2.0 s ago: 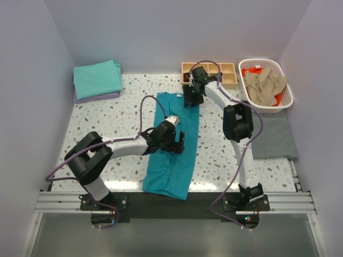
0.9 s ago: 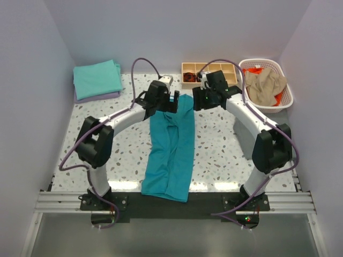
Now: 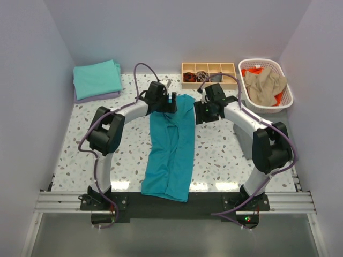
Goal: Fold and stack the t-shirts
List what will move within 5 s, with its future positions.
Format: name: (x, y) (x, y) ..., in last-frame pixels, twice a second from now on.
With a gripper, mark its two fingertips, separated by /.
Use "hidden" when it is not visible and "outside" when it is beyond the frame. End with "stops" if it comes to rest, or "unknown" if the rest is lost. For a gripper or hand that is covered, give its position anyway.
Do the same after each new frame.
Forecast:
teal t-shirt: (171, 148) (171, 148) (171, 148) (170, 148) (170, 147) (169, 147) (169, 147) (169, 147) (168, 146) (171, 142) (175, 140)
robot's left gripper: (163, 108)/(177, 110) (163, 108)/(176, 109) (166, 109)/(172, 109) (166, 107)/(166, 107) (162, 109)/(162, 109) (150, 112)/(166, 111) (153, 109)/(169, 109) (159, 106)/(174, 107) (160, 105)/(174, 106) (159, 97)/(173, 98) (158, 93)/(172, 95)
robot's right gripper: (197, 123)/(205, 121) (197, 124)/(205, 122) (197, 124)/(205, 123) (197, 126)/(205, 125) (197, 128)/(205, 126) (197, 128)/(205, 126) (186, 143)/(194, 141) (183, 156)/(190, 153) (182, 164)/(190, 161) (187, 159)/(196, 156) (188, 151)/(197, 147)

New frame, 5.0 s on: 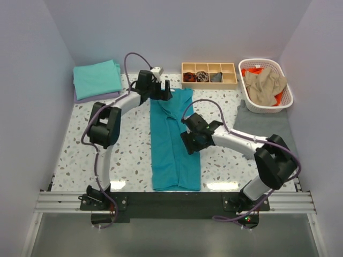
robot's left gripper: (158, 94)/(172, 96) (159, 117)/(173, 121) (150, 165)/(164, 168) (155, 169)/(169, 172) (150, 180)/(166, 182) (153, 181)/(169, 183) (157, 188)/(170, 189) (150, 189)/(166, 190) (140, 182)/(157, 182) stops
robot's right gripper: (189, 153)/(198, 148) (192, 146)/(202, 142) (201, 163)/(211, 160) (199, 166)/(209, 164) (202, 175)/(211, 175) (199, 181)/(208, 182) (197, 181)/(205, 181) (183, 138)/(193, 136) (173, 107)/(183, 105) (169, 108)/(179, 105) (168, 113)/(177, 109)

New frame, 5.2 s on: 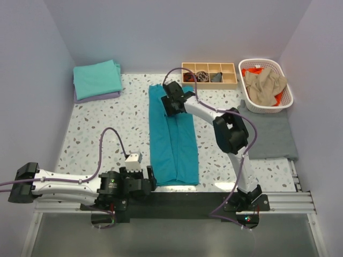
teal t-shirt: (173, 136) (173, 136) (173, 136) (173, 136) (173, 136) (173, 136) (174, 138) (175, 140) (174, 133) (173, 127) (174, 125)
robot's left gripper: (137, 180)/(156, 180) (141, 179)/(159, 180) (144, 182)/(161, 183) (147, 180)/(162, 181) (153, 181)/(161, 182) (155, 182)/(157, 182) (156, 183)/(156, 183) (159, 188)/(159, 188) (160, 172)/(160, 172) (155, 152)/(155, 152) (157, 144)/(157, 144)
robot's right gripper: (170, 112)/(180, 109) (196, 124)/(208, 122) (204, 162)/(214, 162) (200, 178)/(209, 179) (192, 177)/(201, 178) (195, 180)/(195, 180) (200, 181)/(200, 181) (199, 181)/(199, 181) (197, 164)/(197, 164) (192, 149)/(192, 149) (194, 135)/(194, 135)

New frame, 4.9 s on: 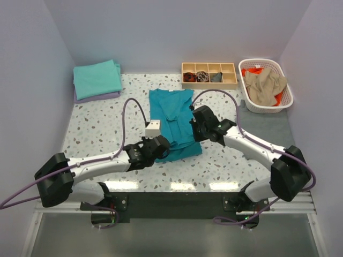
robot's left gripper: (157, 145)/(157, 145) (156, 136)/(157, 136) (150, 131)/(160, 131) (146, 124)/(163, 124) (154, 130)/(170, 131) (151, 130)/(166, 130) (149, 125)/(165, 125) (144, 118)/(161, 118) (143, 120)/(160, 120) (143, 121)/(160, 121) (141, 129)/(157, 129)
robot's right gripper: (195, 136)/(195, 136) (191, 132)/(191, 132) (188, 129)/(195, 127) (184, 124)/(194, 122) (179, 130)/(187, 128) (185, 127)/(194, 125) (187, 125)/(197, 123) (187, 122)/(195, 121) (188, 124)/(194, 123) (188, 125)/(194, 125) (189, 128)/(198, 127)

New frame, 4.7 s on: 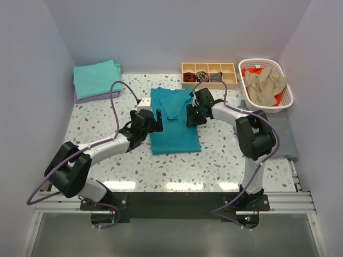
teal t-shirt: (174, 122) (175, 122) (176, 122) (176, 122) (175, 123) (177, 130) (182, 141) (184, 134) (183, 128) (183, 117) (181, 106)
robot's left gripper: (143, 121)/(160, 121) (139, 140)/(155, 139) (147, 148)/(161, 148) (152, 152)/(163, 152) (157, 154)/(160, 153) (159, 163)/(159, 163) (161, 177)/(161, 177) (167, 152)/(167, 152) (163, 127)/(163, 127) (165, 112)/(165, 112) (166, 96)/(166, 96)
robot's right gripper: (187, 125)/(194, 125) (192, 130)/(201, 129) (196, 144)/(206, 144) (192, 146)/(200, 148) (192, 148)/(194, 148) (197, 156)/(198, 157) (204, 168)/(204, 169) (203, 149)/(204, 149) (197, 130)/(198, 130) (197, 113)/(198, 113) (195, 101)/(196, 101)

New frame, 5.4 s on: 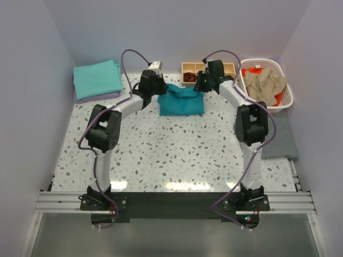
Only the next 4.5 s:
teal t-shirt: (181, 100) (180, 100) (180, 101) (180, 101) (180, 103) (180, 114) (179, 130) (179, 130) (180, 129) (183, 127)
robot's left gripper: (167, 87)/(167, 87) (163, 91)/(172, 90) (150, 79)/(164, 78) (162, 90)/(175, 91) (163, 99)/(175, 99) (164, 114)/(177, 115) (158, 124)/(172, 125) (164, 113)/(178, 114) (164, 111)/(178, 113) (160, 110)/(173, 111)
robot's right gripper: (195, 89)/(196, 90) (197, 87)/(203, 88) (199, 88)/(206, 88) (188, 90)/(194, 91) (188, 101)/(193, 102) (188, 120)/(194, 121) (190, 120)/(198, 119) (188, 121)/(195, 120) (191, 117)/(198, 117) (195, 112)/(202, 112)

